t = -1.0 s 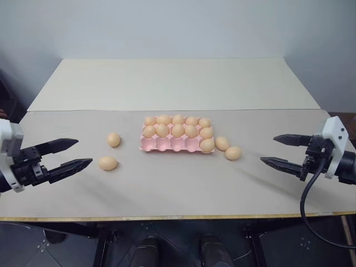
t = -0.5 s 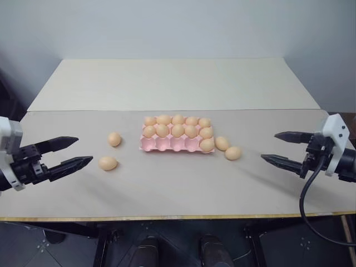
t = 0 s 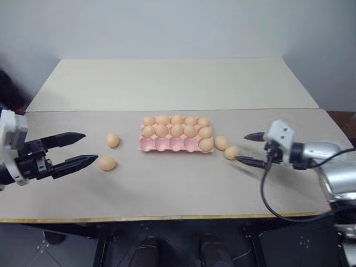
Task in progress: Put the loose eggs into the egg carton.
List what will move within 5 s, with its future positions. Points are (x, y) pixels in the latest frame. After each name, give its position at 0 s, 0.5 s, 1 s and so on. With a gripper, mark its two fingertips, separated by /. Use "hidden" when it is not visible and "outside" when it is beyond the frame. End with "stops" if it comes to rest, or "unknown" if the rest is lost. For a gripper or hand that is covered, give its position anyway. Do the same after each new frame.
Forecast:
brown egg: (232, 153) (232, 149) (221, 138) (191, 140) (191, 142) (190, 142) (191, 142) (186, 142) hidden (189, 143) (190, 143)
brown egg: (221, 143) (221, 143) (220, 142) hidden (222, 141) (222, 141) (223, 141) (216, 116) (172, 137) (172, 141) (175, 142)
left gripper: (86, 135)/(98, 156) (86, 137)/(98, 158) (84, 135)/(97, 157) (86, 136)/(97, 158) (82, 138)/(94, 158) (83, 135)/(94, 156) (84, 137)/(95, 158) (81, 139)/(93, 160) (82, 141)/(93, 162) (74, 143)/(86, 163) (72, 145)/(91, 159)
right gripper: (244, 137)/(234, 158) (231, 141)/(224, 156) (218, 130)/(212, 145) (199, 130)/(191, 147) (241, 130)/(230, 153) (244, 131)/(231, 151) (224, 133)/(214, 147) (216, 108)/(206, 121) (171, 129)/(163, 142) (221, 117)/(207, 139) (247, 127)/(235, 151)

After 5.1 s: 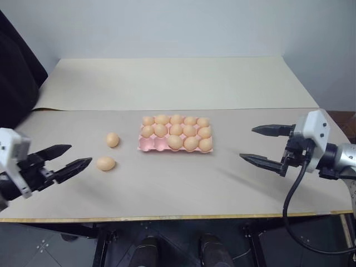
brown egg: (106, 164) (106, 164) (107, 157) (142, 131) (157, 140) (160, 142) (164, 142) (162, 141) stops
brown egg: (112, 140) (112, 140) (114, 139) hidden (112, 140) (112, 139) (116, 138) (115, 137) (122, 132) (141, 136) (145, 142)
left gripper: (72, 146)/(92, 159) (96, 159)/(117, 163) (101, 150)/(120, 156) (139, 120)/(154, 130) (139, 113)/(156, 126) (86, 122)/(107, 135) (80, 133)/(102, 142) (110, 132)/(128, 135) (123, 126)/(135, 129) (139, 119)/(154, 127) (100, 127)/(117, 140)
right gripper: (251, 130)/(239, 155) (249, 126)/(236, 151) (255, 122)/(240, 145) (254, 121)/(238, 144) (255, 119)/(238, 141) (255, 121)/(239, 143) (253, 121)/(238, 143) (252, 118)/(237, 140) (255, 115)/(238, 136) (257, 113)/(238, 134) (258, 116)/(241, 137)

